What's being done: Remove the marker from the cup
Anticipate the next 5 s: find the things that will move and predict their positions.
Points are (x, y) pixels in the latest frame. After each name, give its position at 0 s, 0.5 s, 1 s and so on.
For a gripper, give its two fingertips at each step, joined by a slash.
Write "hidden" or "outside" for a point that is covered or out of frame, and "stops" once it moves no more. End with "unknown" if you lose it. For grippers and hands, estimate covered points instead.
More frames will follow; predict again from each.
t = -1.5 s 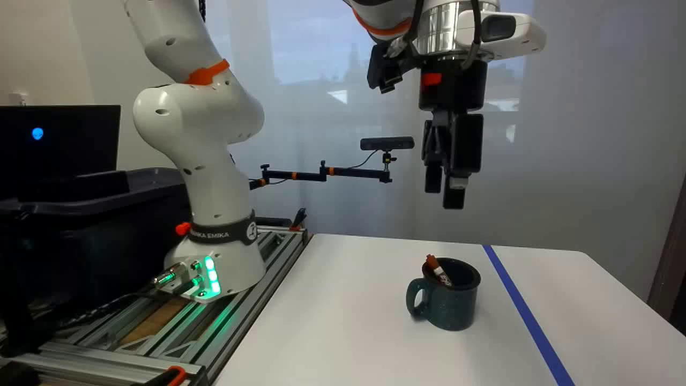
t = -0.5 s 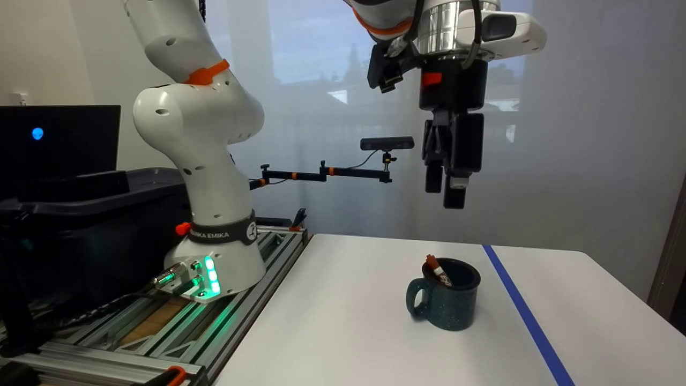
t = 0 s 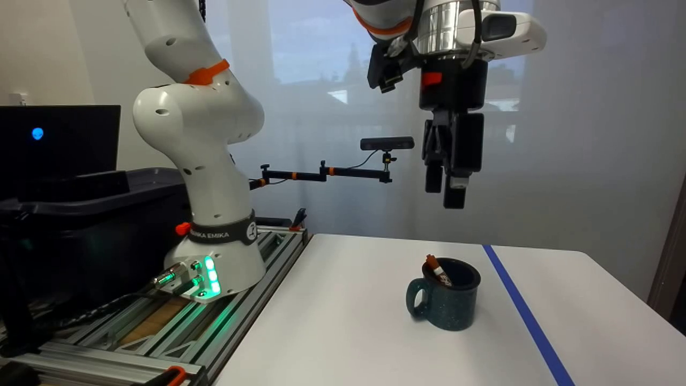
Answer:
gripper: (454, 209)/(433, 194) (433, 209)/(414, 197) (373, 171)/(360, 172) (373, 171)/(359, 171) (373, 171)/(359, 171) (373, 171)/(359, 171) (384, 194)/(380, 185) (399, 220)/(405, 198) (408, 222)/(421, 198) (432, 234)/(453, 208) (453, 251)/(476, 226)

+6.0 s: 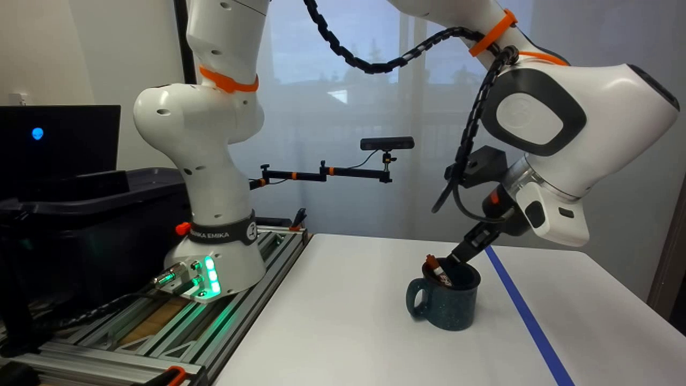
brown Expo marker: (452, 289) (452, 289) (452, 289) (452, 287) (453, 270) (467, 260) (498, 322) (503, 371) (489, 382) stops
gripper: (450, 265)/(461, 253) (445, 272)/(454, 263) (438, 280)/(448, 270) (437, 279)/(441, 274) (435, 255)/(439, 250) (450, 250)/(453, 246) (492, 320)/(495, 312) (476, 371)/(481, 363) (464, 374)/(475, 358) (456, 321)/(474, 289) (453, 253)/(453, 236)

